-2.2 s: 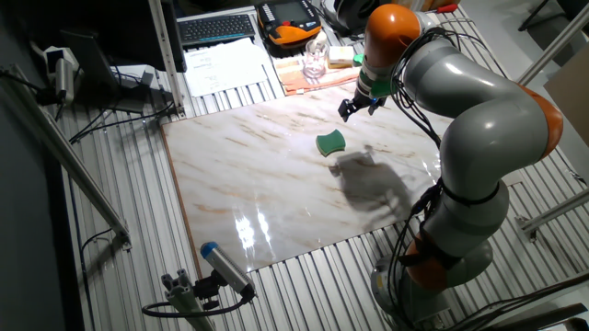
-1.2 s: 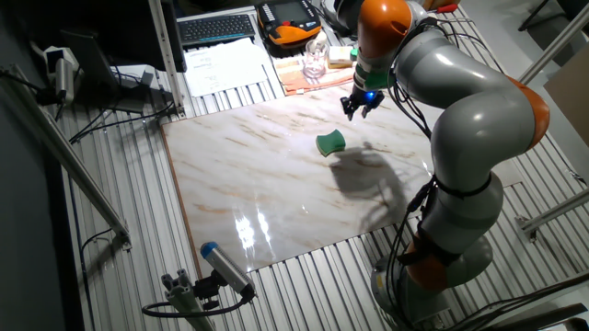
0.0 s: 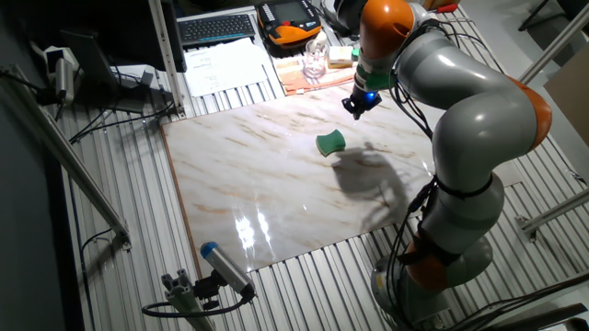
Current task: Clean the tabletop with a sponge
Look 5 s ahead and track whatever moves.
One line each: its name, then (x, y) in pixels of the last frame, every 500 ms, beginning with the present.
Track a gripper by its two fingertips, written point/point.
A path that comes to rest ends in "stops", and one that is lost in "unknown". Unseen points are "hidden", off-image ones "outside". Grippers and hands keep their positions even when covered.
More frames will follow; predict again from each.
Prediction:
gripper: (355, 117)/(355, 117) (355, 117)/(355, 117) (353, 117)/(353, 117) (348, 119)/(348, 119) (343, 121)/(343, 121) (339, 122)/(339, 122) (337, 125)/(337, 125) stops

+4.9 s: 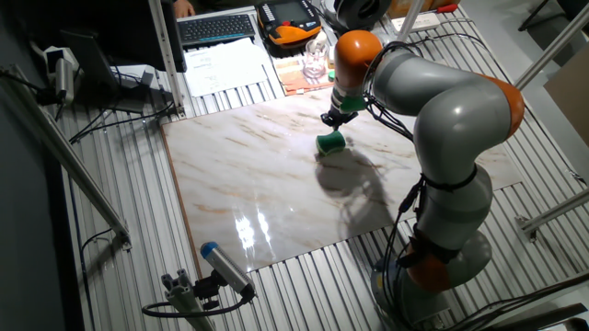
gripper: (334, 127)/(334, 127) (332, 126)/(332, 126) (327, 129)/(327, 129) (327, 130)/(327, 130) (325, 131)/(327, 131) (322, 133)/(330, 131) (319, 135)/(335, 130) (320, 136)/(336, 130) (321, 137)/(337, 131) stops

